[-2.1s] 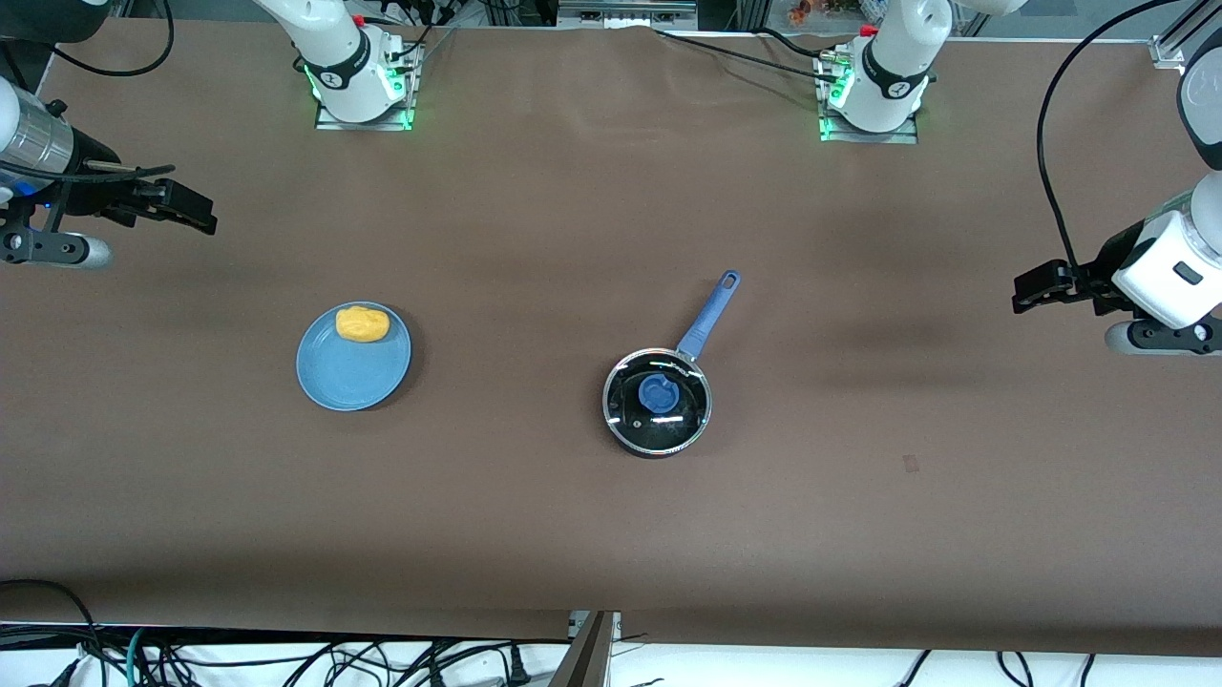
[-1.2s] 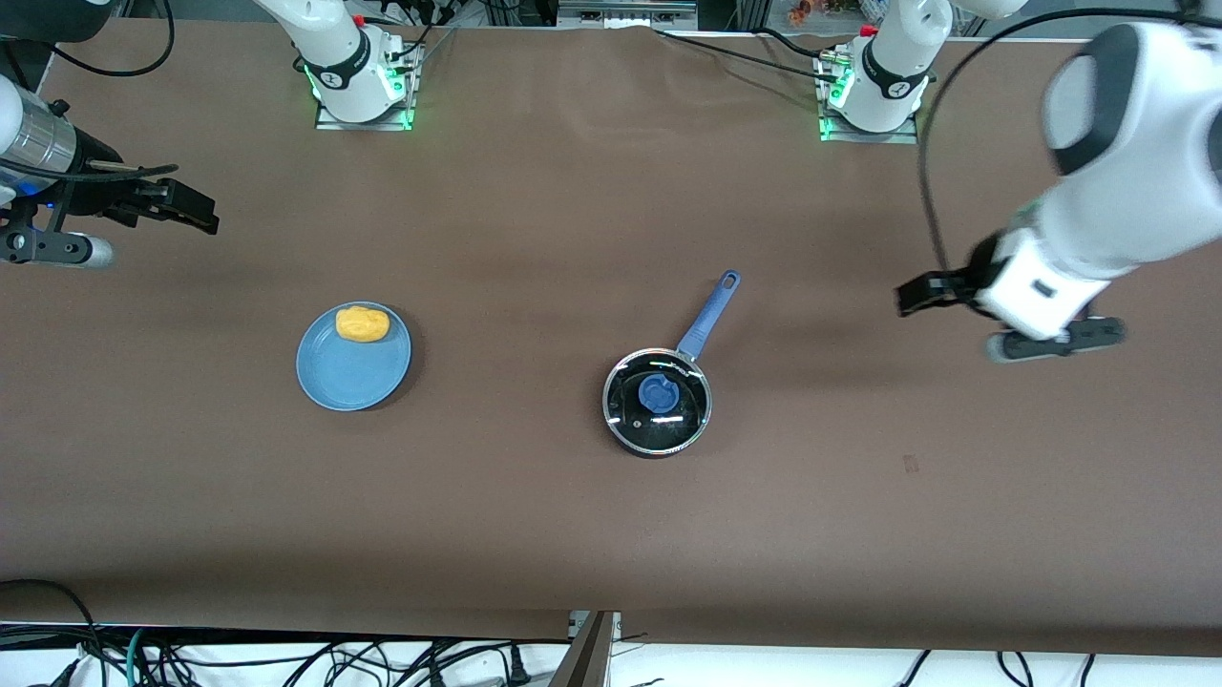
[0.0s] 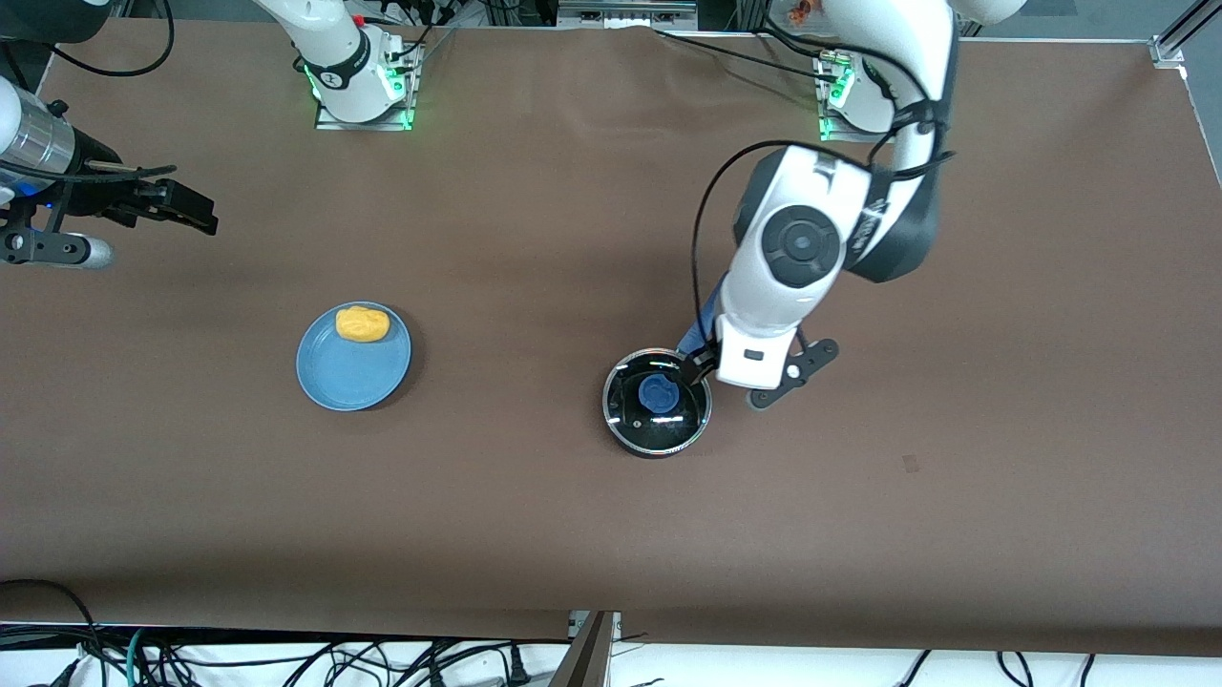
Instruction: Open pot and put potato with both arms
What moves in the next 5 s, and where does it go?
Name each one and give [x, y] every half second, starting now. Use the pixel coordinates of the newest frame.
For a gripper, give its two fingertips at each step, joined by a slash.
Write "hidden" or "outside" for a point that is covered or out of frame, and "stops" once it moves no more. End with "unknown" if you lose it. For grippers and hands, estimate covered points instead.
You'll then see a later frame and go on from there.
glass lid with blue knob: [657, 399] [657, 399] [657, 399] [657, 399] [657, 399] [657, 399] [657, 399] [658, 397] [660, 394] [666, 393] [699, 396]
robot's left gripper: [698, 372]/[747, 339] [659, 404]/[697, 363] [650, 423]/[681, 380] [639, 428]/[669, 384] [640, 426]/[671, 383] [642, 418]/[675, 377] [644, 415]/[672, 381] [647, 410]/[667, 387] [651, 407]/[667, 388] [658, 403]/[675, 384] [689, 406]/[707, 387]
robot's right gripper: [138, 220]/[211, 227] [138, 220]/[211, 227] [137, 220]/[210, 227] [137, 221]/[210, 228] [141, 228]/[214, 235] [162, 241]/[233, 247] [182, 259]/[250, 264] [225, 317]/[289, 319] [282, 326]/[333, 335] [315, 313]/[351, 338] [343, 311]/[373, 342]

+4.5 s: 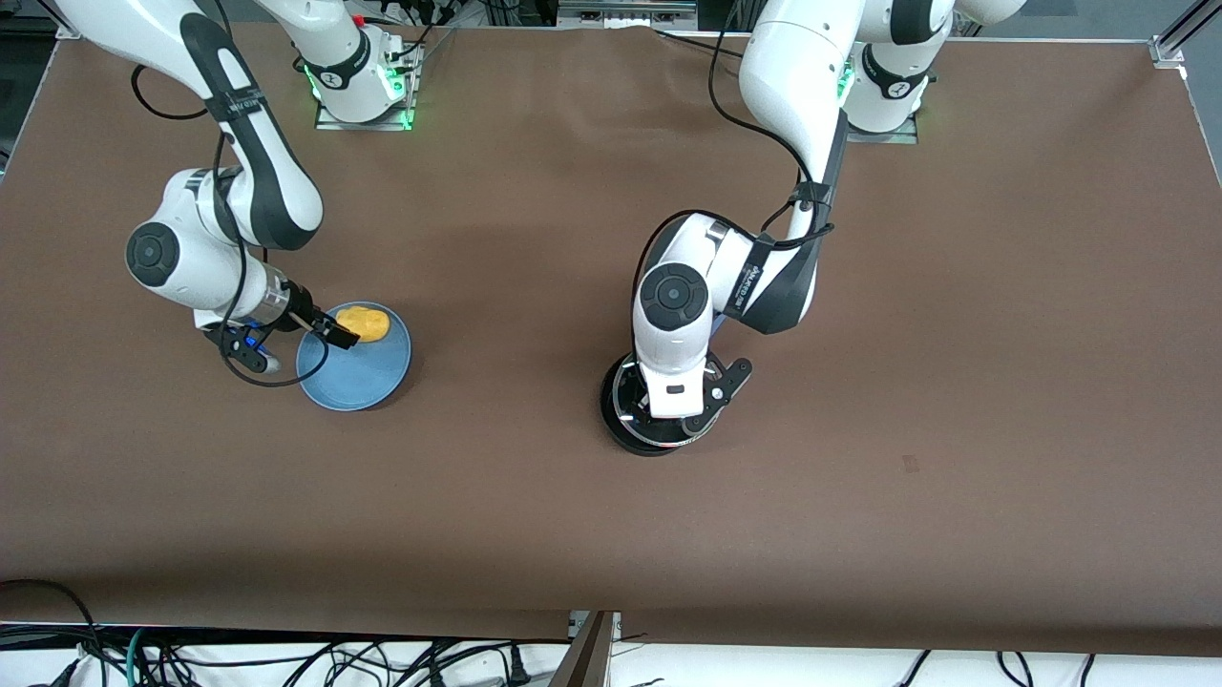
glass lid with blue knob: [666, 393] [702, 397] [767, 400] [867, 393] [934, 390] [966, 385] [943, 370] [908, 364] [900, 366] stops
yellow potato: [363, 322] [370, 322] [374, 321] [378, 315] [373, 319] [418, 328] [539, 354] [619, 384] [660, 397] [640, 418] [657, 412]
robot's left gripper: [659, 403]/[676, 384] [693, 406]/[712, 387] [758, 408]/[782, 393] [857, 398]/[884, 388] [921, 394]/[949, 388] [962, 388]/[989, 382] [949, 378]/[972, 371] [887, 367]/[908, 357] [894, 370]/[920, 355] [890, 375]/[932, 352] [902, 390]/[945, 365]
robot's right gripper: [317, 313]/[352, 339] [344, 311]/[375, 341] [350, 314]/[378, 342] [359, 322]/[376, 339] [355, 327]/[373, 343] [378, 337]/[396, 356] [529, 359]/[541, 382] [606, 382]/[613, 407] [632, 376]/[639, 409] [590, 389]/[603, 436] [414, 342]/[450, 380]

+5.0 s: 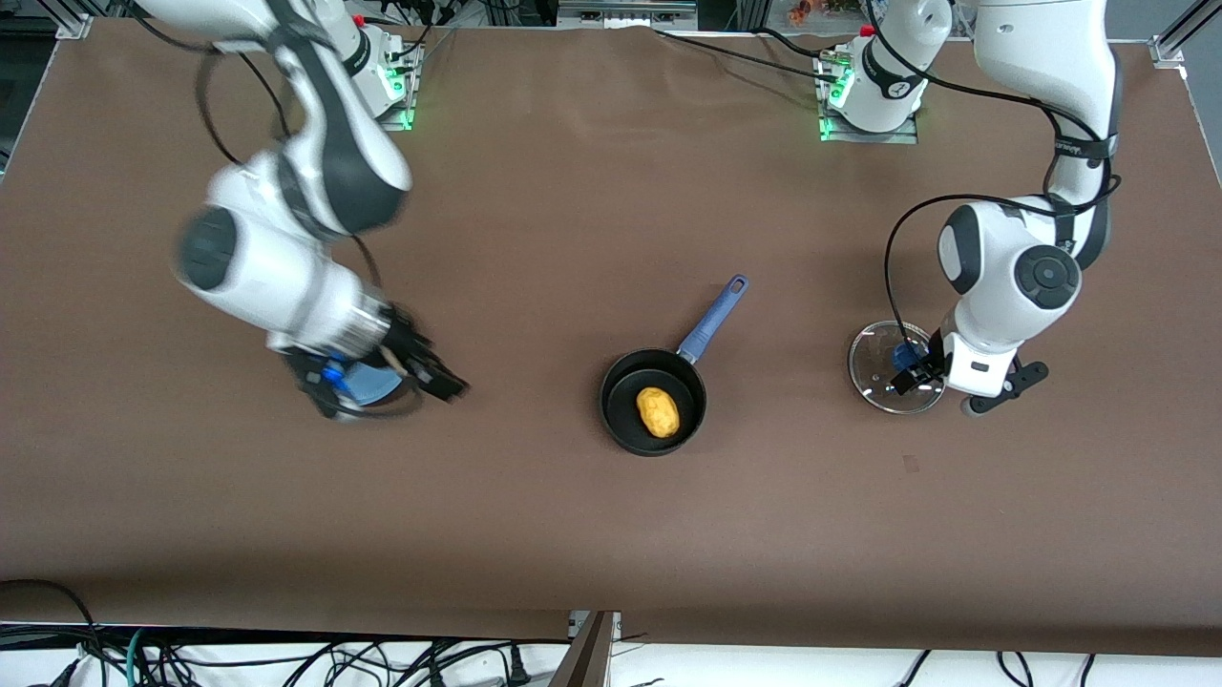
robot's left gripper: [900, 389]/[944, 365] [934, 384]/[986, 366] [1001, 332]/[1063, 317] [1037, 284]/[1110, 273] [1055, 301]/[1128, 294] [1052, 316]/[1126, 309] [1054, 318]/[1129, 317] stops
robot's right gripper: [428, 349]/[462, 389] [237, 250]/[292, 267] [153, 216]/[225, 223] [155, 227]/[228, 232] [167, 228]/[240, 232] [164, 229]/[237, 232] [160, 228]/[234, 231] [157, 227]/[232, 230] [155, 227]/[230, 230] [150, 227]/[226, 230] [123, 226]/[203, 228]

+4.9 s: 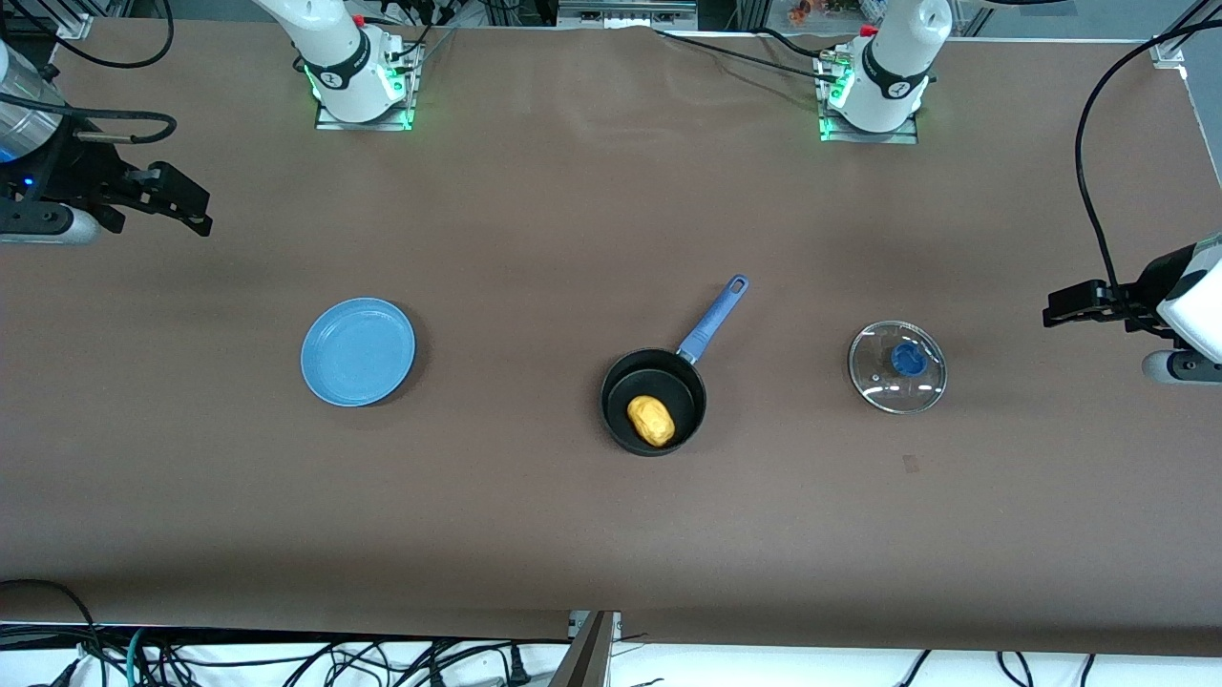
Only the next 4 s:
robot's left gripper: [1048, 319]/[1123, 322] [1048, 319]/[1123, 322] [1048, 319]/[1123, 322] [1031, 327]/[1101, 333] [1050, 326]/[1124, 331] [1052, 301]/[1125, 305] [1034, 294]/[1108, 300] [1027, 290]/[1103, 297] [1025, 302]/[1099, 308]
robot's right gripper: [125, 226]/[205, 229] [122, 226]/[202, 227] [126, 221]/[205, 223] [127, 222]/[207, 223] [128, 221]/[207, 222] [131, 206]/[210, 205] stops

